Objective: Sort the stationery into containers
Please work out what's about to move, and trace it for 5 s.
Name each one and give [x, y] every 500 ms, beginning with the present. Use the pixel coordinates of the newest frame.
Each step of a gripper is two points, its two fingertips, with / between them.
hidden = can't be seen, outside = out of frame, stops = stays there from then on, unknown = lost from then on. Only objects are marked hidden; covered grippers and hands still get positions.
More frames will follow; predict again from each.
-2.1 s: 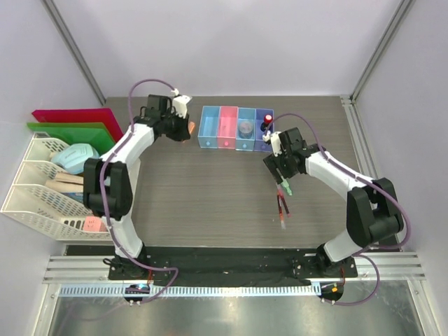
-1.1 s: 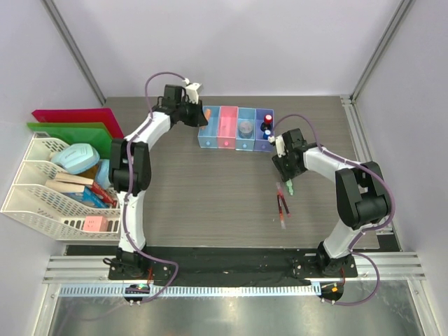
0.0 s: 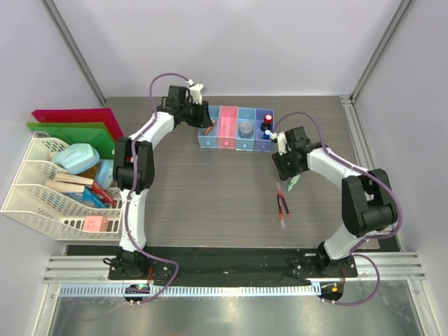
orange highlighter: [209, 127] [209, 127] [209, 127] [209, 127] [209, 127] [210, 128] [215, 129] [221, 130] [224, 132] stops
green highlighter: [293, 183] [293, 183] [291, 183] [287, 180] [276, 163] [257, 135] [236, 121] [232, 120] [228, 122] [226, 130] [229, 133]
four-bin colored organizer: [236, 128] [236, 128] [236, 128] [236, 128] [236, 128] [237, 128] [244, 129] [251, 130] [256, 130] stops
robot's left gripper: [206, 122]/[213, 124] [199, 123]/[208, 128] [188, 127]/[199, 135] [183, 136]/[194, 143] [174, 137]/[187, 143] [175, 119]/[188, 123] [193, 127]/[205, 133] [203, 128]/[214, 135] [193, 141]/[205, 147] [179, 131]/[192, 136] [180, 132]/[194, 138]
robot's right gripper: [281, 178]/[291, 174] [287, 177]/[300, 175] [286, 180]/[297, 181] [287, 178]/[290, 178] [278, 158]/[283, 158] [253, 130]/[257, 129] [233, 115]/[238, 113] [229, 117]/[232, 116] [225, 118]/[229, 117] [220, 126]/[227, 124] [229, 127]/[240, 123]

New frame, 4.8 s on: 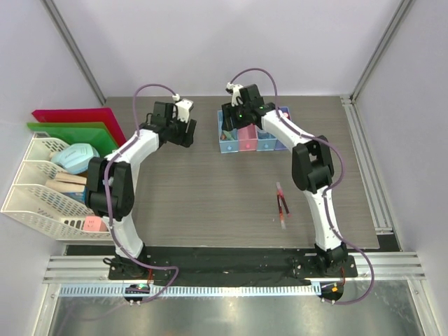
orange highlighter: [225, 132] [225, 132] [225, 132] [225, 132] [225, 132] [225, 132] [225, 132] [222, 140] hidden hidden [206, 152]
green highlighter: [228, 134] [232, 133] [232, 133] [232, 133] [232, 133] [232, 133] [232, 134] [228, 141] [221, 150] [216, 154] [214, 155]
four-bin colored organizer: [256, 130] [256, 130] [256, 130] [256, 130] [256, 130] [256, 130] [256, 131] [252, 137] [246, 146] [240, 150] [238, 151]
robot's left gripper: [179, 136]/[193, 141] [201, 124]/[215, 131] [204, 128]/[217, 135] [206, 130]/[219, 137] [206, 130]/[219, 137] [208, 121]/[221, 127] [213, 129]/[224, 135] [213, 141]/[219, 144] [206, 151]/[213, 155] [200, 153]/[207, 158] [199, 148]/[205, 154]
robot's right gripper: [222, 129]/[233, 125] [268, 107]/[279, 105] [294, 117]/[302, 116] [290, 125]/[295, 125] [289, 130]/[291, 129] [289, 131]/[291, 131] [289, 131]/[291, 131] [286, 139]/[287, 139] [280, 149]/[281, 149] [274, 151]/[275, 151] [272, 153]/[275, 152]

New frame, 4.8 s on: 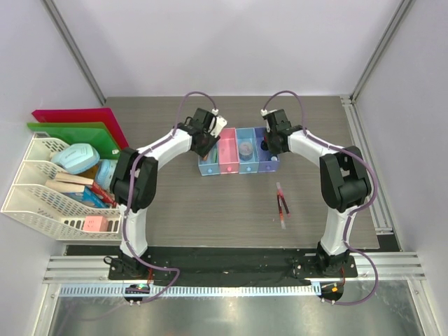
dark red pen: [283, 200] [283, 200] [283, 200] [283, 200] [283, 200] [283, 200] [283, 200] [267, 180] [241, 155] [227, 143] [225, 141]
robot's left gripper: [199, 148]/[205, 153] [199, 148]/[205, 155] [203, 146]/[211, 155] [209, 138]/[219, 148] [198, 144]/[211, 158] [195, 153]/[207, 168] [195, 156]/[207, 172] [190, 171]/[201, 188] [181, 176]/[193, 194] stops
robot's right gripper: [273, 152]/[275, 152] [272, 154]/[276, 153] [267, 158]/[278, 154] [263, 146]/[276, 141] [280, 189]/[289, 184] [279, 196]/[286, 191] [279, 188]/[279, 188] [264, 177]/[264, 177] [231, 138]/[232, 138] [221, 134]/[221, 134] [224, 139]/[224, 138]

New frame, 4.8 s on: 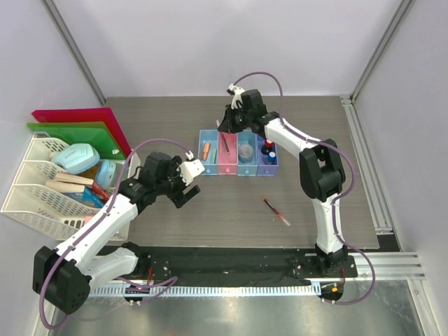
dark red pen: [223, 137] [227, 149] stops
orange-red pen with clear cap: [277, 211] [277, 211] [277, 211] [277, 211] [277, 211] [278, 208] [281, 203] hidden [256, 173] [243, 173] [239, 172]
robot's left gripper: [180, 176]/[192, 196] [181, 176]/[192, 197] [191, 169]/[198, 190] [191, 164]/[199, 187] [184, 163]/[193, 186] [182, 163]/[191, 186] [196, 170]/[202, 191] [214, 171]/[215, 187] [223, 167]/[222, 181] [225, 169]/[223, 181] [225, 179]/[225, 179]
robot's right gripper: [220, 130]/[220, 130] [224, 143]/[230, 141] [236, 141]/[245, 135] [277, 202]/[283, 192] [282, 216]/[286, 208] [282, 216]/[282, 215] [287, 189]/[287, 189] [277, 171]/[278, 170] [260, 173]/[260, 172] [249, 172]/[249, 171] [244, 171]/[244, 170]

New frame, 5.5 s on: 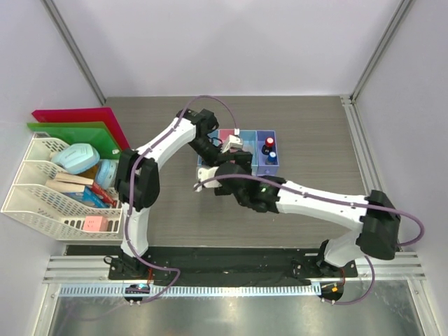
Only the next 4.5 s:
orange-red pen with clear cap: hidden [230, 152] [226, 129] [225, 136] hidden hidden hidden [231, 152] stops
robot's left gripper: [222, 183]/[222, 183] [219, 163]/[219, 164] [220, 140]/[220, 141] [222, 153]/[223, 153] [224, 156]/[231, 158] [220, 146]/[232, 150] [171, 125]/[196, 134] [159, 150]/[182, 160] [159, 154]/[182, 163] unknown
robot's right gripper: [238, 173]/[241, 150] [270, 167]/[289, 145] [284, 169]/[306, 152] [286, 169]/[309, 153] [286, 168]/[310, 153] [286, 168]/[310, 154] [289, 155]/[313, 144] [292, 161]/[315, 152] [294, 167]/[318, 158] unknown

